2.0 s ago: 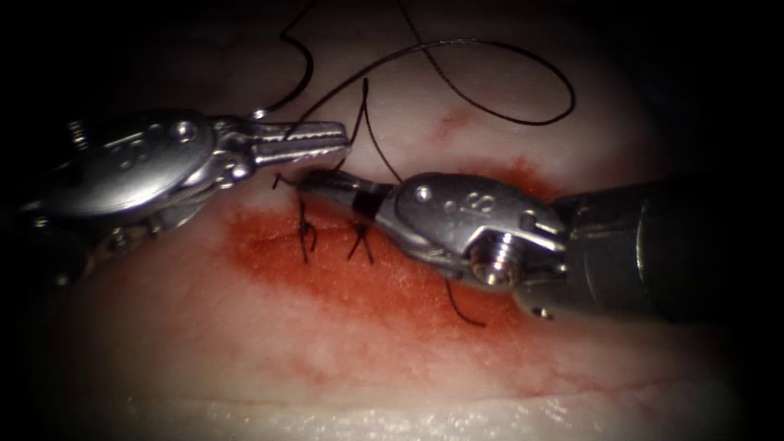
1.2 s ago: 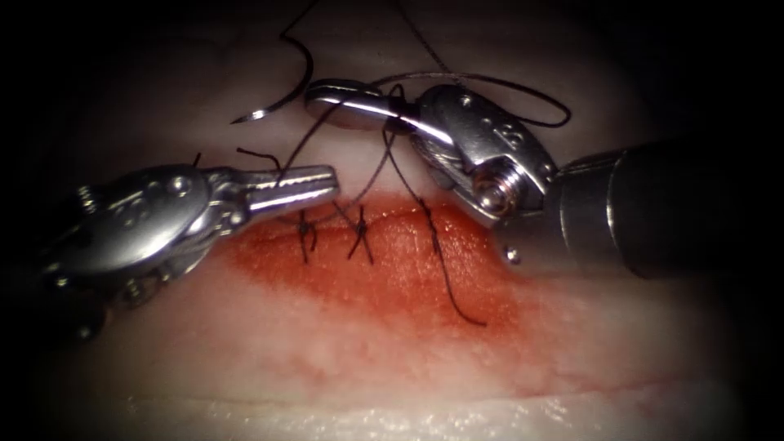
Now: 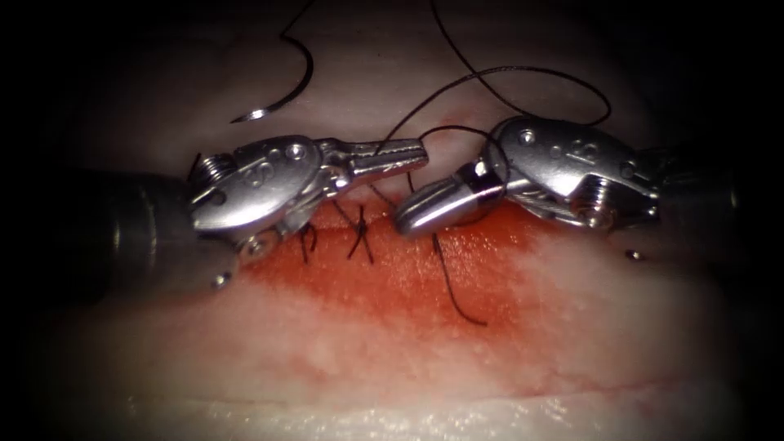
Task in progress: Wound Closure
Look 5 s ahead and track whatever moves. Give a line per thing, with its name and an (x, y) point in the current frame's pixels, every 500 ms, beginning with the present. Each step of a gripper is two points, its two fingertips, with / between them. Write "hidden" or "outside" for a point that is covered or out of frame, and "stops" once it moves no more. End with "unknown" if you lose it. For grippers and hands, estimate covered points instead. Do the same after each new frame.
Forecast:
long black suture thread: (459, 132) (458, 143) (457, 153) (456, 163) (467, 190) (478, 218) (489, 245) (491, 249) (502, 218) (564, 165) (509, 158)
left gripper: (423, 146)/(426, 160) (420, 160)/(423, 175) (417, 175)/(421, 190) (414, 190)/(418, 205) outside outside outside outside outside (663, 208)/(664, 236) (586, 81)/(588, 103)
right gripper: (401, 229)/(397, 217) (420, 261)/(414, 250) (440, 294)/(432, 283) (459, 326)/(450, 316) (440, 261)/(431, 250) (421, 196)/(413, 184) (402, 131)/(394, 118) (398, 147)/(392, 134) (461, 153)/(437, 76) (612, 185)/(614, 178) (489, 174)/(492, 161)

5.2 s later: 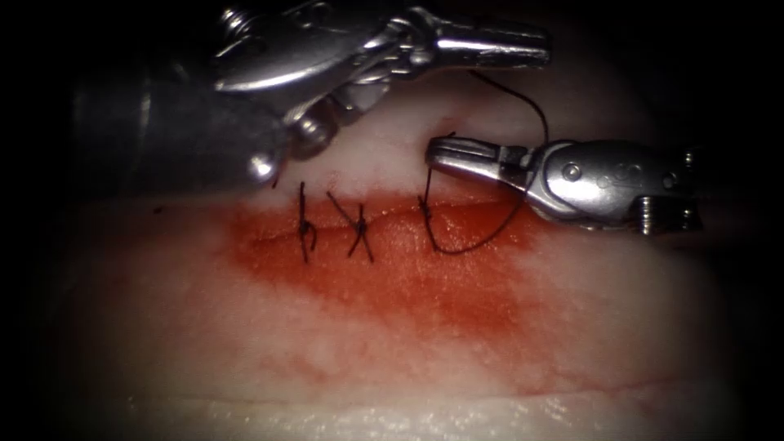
long black suture thread: (492, 153) (475, 140) (486, 121) (494, 131) (499, 130) (503, 125) (505, 129) (496, 141) (486, 127) (477, 113) (430, 83)
left gripper: (549, 39)/(550, 58) (485, 52)/(486, 69) (430, 136)/(429, 151) (428, 194)/(427, 210) (438, 200)/(437, 215) (448, 195)/(447, 211) (446, 201)/(445, 217) (440, 217)/(437, 230) (426, 192)/(424, 205) (413, 167)/(412, 180) (381, 59)/(381, 72)
right gripper: (428, 157)/(431, 143) (393, 167)/(397, 154) (405, 155)/(413, 144) (417, 121)/(430, 108) (416, 127)/(448, 112) (412, 145)/(467, 129) (405, 152)/(459, 136) (393, 132)/(435, 124) (403, 133)/(432, 124) (413, 134)/(429, 125) (413, 184)/(428, 173)

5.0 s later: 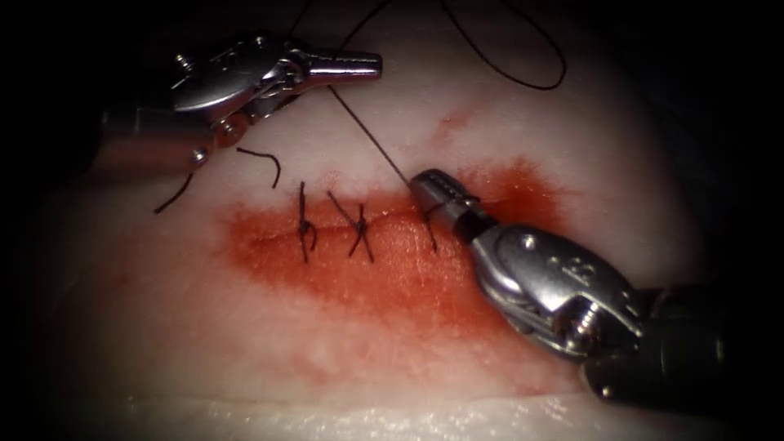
long black suture thread: (430, 83) (404, 104) (410, 123) (415, 129) (421, 135) (423, 146) (421, 138) (418, 132) (414, 133) (411, 134) (425, 131)
left gripper: (381, 59)/(381, 72) (398, 0)/(399, 5) outside outside outside outside outside outside outside outside outside
right gripper: (413, 184)/(428, 173) (420, 225)/(432, 216) (418, 256)/(431, 246) (415, 273)/(430, 263) (415, 278)/(440, 260) (415, 291)/(478, 237) (421, 249)/(481, 194) (419, 212)/(476, 157) (388, 191)/(445, 137) (357, 171)/(414, 118) (359, 153)/(389, 125)

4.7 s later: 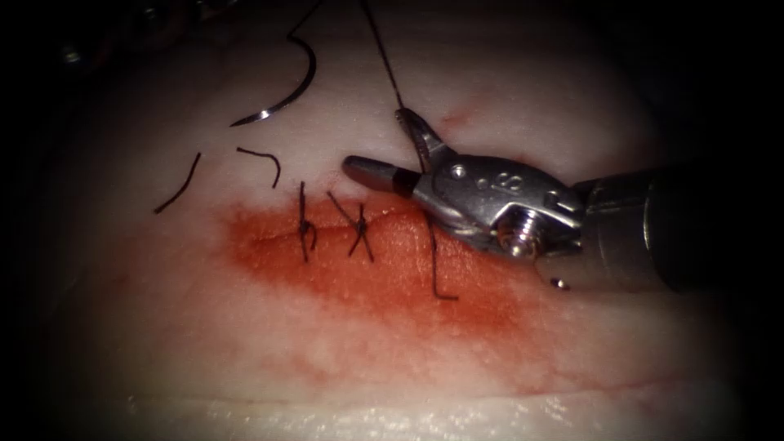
long black suture thread: (409, 135) (435, 129) (479, 65) (495, 71) (498, 70) (479, 70) (316, 78) (311, 81) (309, 85) (303, 88) (300, 86)
left gripper: outside outside outside outside outside (382, 0)/(405, 80) (229, 37)/(245, 211) (180, 81)/(217, 244) (270, 224)/(295, 385) (417, 290)/(431, 412) (445, 287)/(452, 367)
right gripper: (344, 163)/(402, 110) (369, 146)/(381, 135) (426, 171)/(484, 116) (613, 250)/(662, 191) (616, 291)/(668, 227) (583, 298)/(637, 232) (577, 277)/(635, 202) (550, 283)/(606, 203) (545, 282)/(598, 197) (530, 286)/(579, 201) (526, 291)/(575, 205)

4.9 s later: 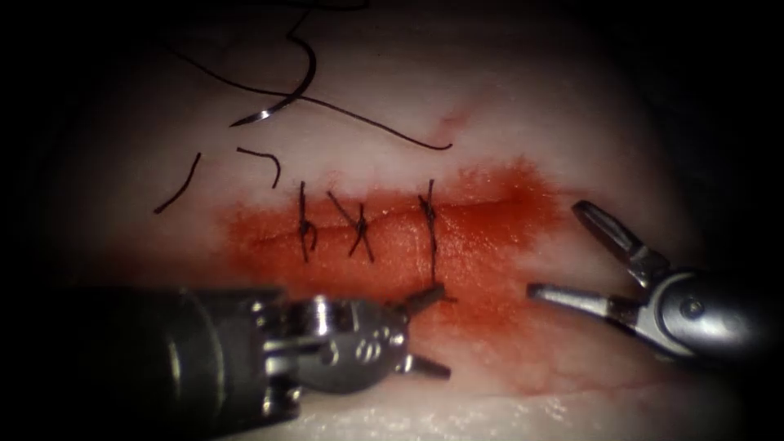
long black suture thread: (301, 86) (296, 86) (287, 88) (278, 90) (268, 94) (262, 98) (257, 104) (256, 108) stops
short black thread offcut: hidden hidden hidden hidden hidden hidden hidden hidden (356, 274) (230, 256) (104, 238)
left gripper: (442, 290)/(450, 374) (456, 273)/(461, 343) (448, 256)/(451, 305) (440, 239)/(442, 268) (437, 226)/(438, 242) (437, 243)/(437, 258) (430, 256)/(430, 272) (416, 273)/(417, 288) (381, 282)/(382, 297) (256, 261)/(258, 275) (132, 239)/(135, 252)
right gripper: (528, 290)/(576, 205) (521, 293)/(570, 207) (492, 303)/(527, 218) (463, 313)/(485, 229) (432, 298)/(445, 218) (397, 265)/(412, 183) (354, 253)/(370, 172) (347, 252)/(371, 172) (361, 250)/(391, 169) (455, 244)/(488, 159) (550, 238)/(586, 149)

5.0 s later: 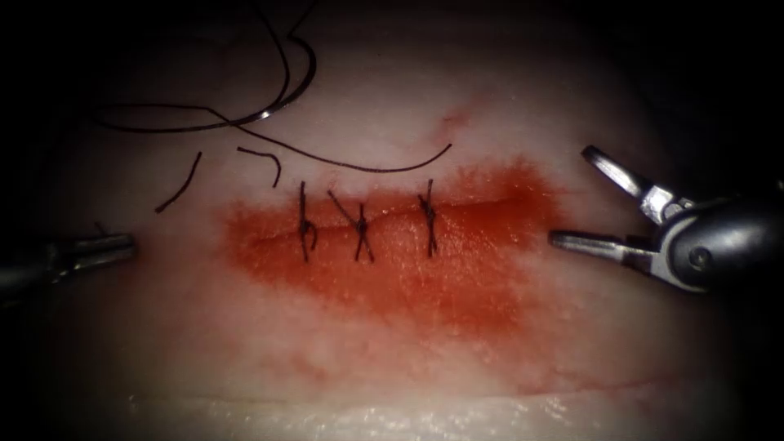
curved suture needle: (293, 91) (293, 91) (293, 91) (293, 91) (293, 91) (293, 91) (328, 58) (385, 33) (403, 124) (418, 196) (424, 199)
long black suture thread: (255, 114) (255, 114) (255, 114) (255, 114) (262, 115) (270, 120) (288, 110) (361, 116) (321, 140) (296, 155) (338, 159)
short black thread offcut: (104, 238) (104, 216) (102, 207) stops
left gripper: (132, 239)/(135, 252) (78, 207)/(97, 299) (152, 213)/(178, 328) (331, 36)/(380, 125) (321, 81)/(346, 126) (314, 132)/(318, 141) (310, 76)/(315, 86) (383, 37)/(390, 53) (377, 148)/(388, 169) (373, 237)/(387, 262) (373, 233)/(398, 277)
right gripper: (550, 238)/(586, 149) (550, 240)/(586, 152) (549, 238)/(586, 151) (546, 240)/(586, 152) (533, 245)/(571, 157) (519, 249)/(557, 162) (522, 245)/(560, 158) (551, 169)/(605, 99) (468, 184)/(534, 127) (400, 189)/(469, 149) (400, 159)/(439, 143)

